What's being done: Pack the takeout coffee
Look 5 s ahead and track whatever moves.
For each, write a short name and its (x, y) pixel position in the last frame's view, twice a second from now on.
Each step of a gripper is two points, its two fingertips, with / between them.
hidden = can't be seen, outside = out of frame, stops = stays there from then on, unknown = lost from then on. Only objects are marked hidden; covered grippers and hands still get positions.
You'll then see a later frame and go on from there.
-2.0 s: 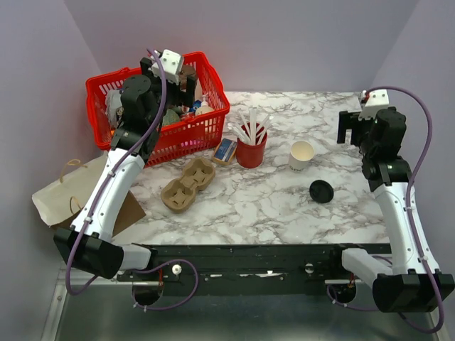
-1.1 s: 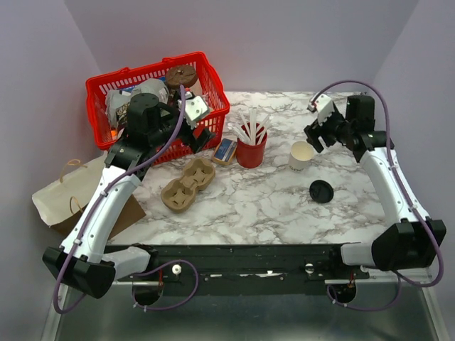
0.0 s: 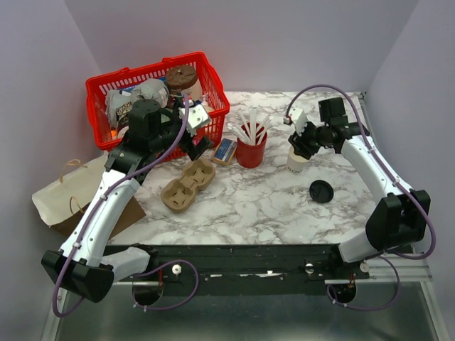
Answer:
white paper cup: (299, 158) (298, 158) (296, 163) (280, 179) (271, 191) stops
robot's left gripper: (200, 118)/(214, 142) (200, 120)/(214, 144) (199, 122)/(213, 146) (197, 134)/(211, 156) (191, 153)/(205, 172) (188, 156)/(202, 176) (189, 158)/(203, 177) (193, 156)/(207, 176) stops
robot's right gripper: (294, 153)/(300, 142) (293, 160)/(296, 155) (294, 163)/(294, 163) (282, 182)/(282, 182) (274, 200)/(274, 200) (274, 200)/(274, 200) (289, 196)/(289, 181) (310, 210)/(316, 200) (313, 203)/(319, 195) (314, 204)/(318, 198) (316, 200)/(316, 200)

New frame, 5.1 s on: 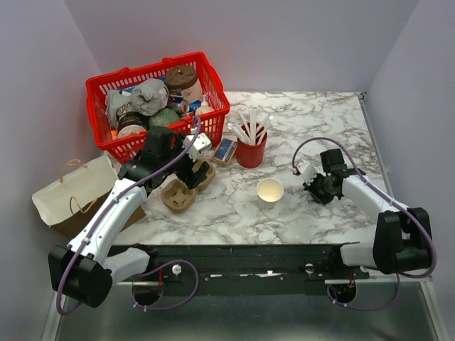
black cup lid: (322, 192) (297, 157) (277, 178) (272, 183) (272, 186) stops
robot's left gripper: (194, 158)/(207, 177) (211, 151)/(219, 176) (239, 150)/(246, 176) (248, 157)/(254, 181) (258, 161)/(263, 185) (262, 163)/(267, 187) (263, 165)/(267, 188) (268, 162)/(272, 184) (270, 161)/(275, 183) (271, 164)/(276, 185) (273, 166)/(277, 187)
robot's right gripper: (316, 199)/(316, 199) (299, 168)/(299, 168) (282, 179)/(282, 179) (277, 180)/(277, 180) (276, 183)/(276, 183) (277, 185)/(277, 185) (278, 184)/(278, 185) (280, 184)/(281, 184) stops

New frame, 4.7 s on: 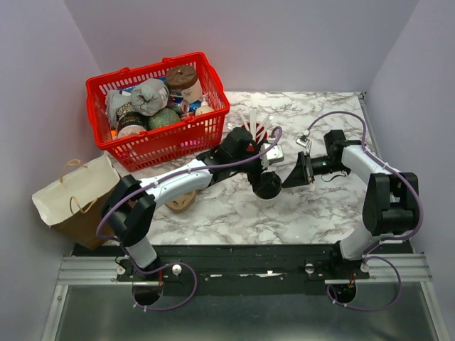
robot's left gripper: (272, 166)/(276, 187) (272, 169)/(276, 189) (271, 171)/(275, 191) (271, 172)/(275, 192) (272, 169)/(276, 190) (257, 157)/(265, 176) (256, 163)/(265, 180) (259, 168)/(267, 185) (264, 170)/(271, 188) (271, 170)/(277, 188) (273, 170)/(280, 188)
robot's right gripper: (283, 184)/(284, 185) (282, 187)/(284, 187) (282, 188)/(284, 188) (282, 188)/(284, 188) (282, 187)/(284, 187) (282, 184)/(287, 184) (289, 183)/(295, 179) (293, 190)/(301, 183) (286, 195)/(294, 188) stops

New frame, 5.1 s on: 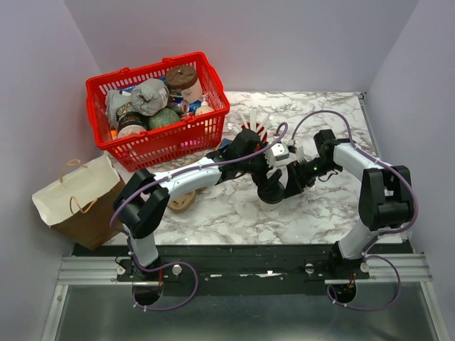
robot's left gripper: (273, 170)/(280, 188) (276, 159)/(283, 179) (256, 160)/(265, 178) (256, 166)/(265, 181) (256, 171)/(265, 186) (258, 176)/(266, 191) (259, 177)/(267, 192) (257, 175)/(267, 186) (257, 174)/(268, 183) stops
robot's right gripper: (284, 196)/(291, 190) (286, 194)/(296, 186) (290, 184)/(300, 174) (281, 184)/(289, 177) (278, 188)/(286, 184) (278, 192)/(286, 189) (278, 194)/(285, 191) (277, 193)/(284, 191) (277, 193)/(283, 191) (277, 186)/(282, 188) (277, 186)/(280, 190)

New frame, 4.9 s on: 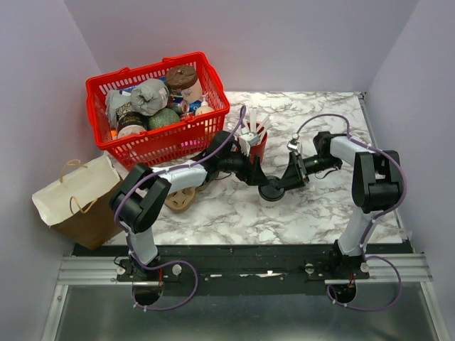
white paper cup: (271, 193) (270, 192) (269, 192) (268, 193) (268, 194) (267, 194) (265, 194) (264, 195) stops
black cup lid: (272, 188) (270, 188) (269, 188) (269, 190) (268, 190) (268, 190) (266, 191) (265, 191) (264, 191) stops
robot's right gripper: (277, 186)/(280, 189) (277, 186)/(279, 191) (277, 186)/(279, 193) (277, 185)/(279, 192) (278, 178)/(281, 182) (276, 174)/(279, 177) (276, 184)/(279, 186) (272, 184)/(275, 186) (270, 184)/(271, 190) stops

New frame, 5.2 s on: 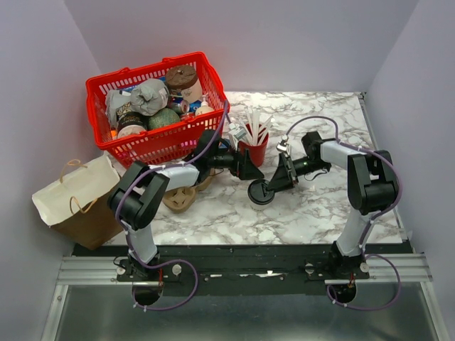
robot's left gripper: (256, 169)/(264, 176) (249, 169)/(258, 179) (244, 181)/(253, 189) (246, 183)/(255, 189) (248, 185)/(256, 189) (249, 187)/(256, 188) (250, 186)/(257, 186) stops
robot's right gripper: (268, 187)/(271, 191) (268, 181)/(272, 183) (265, 179)/(269, 179) (261, 180)/(266, 181) (261, 185)/(264, 190) (261, 185)/(263, 190) (262, 184)/(263, 190) (263, 186)/(264, 190) (265, 190)/(264, 193) (264, 189)/(263, 193) (262, 196)/(262, 195)

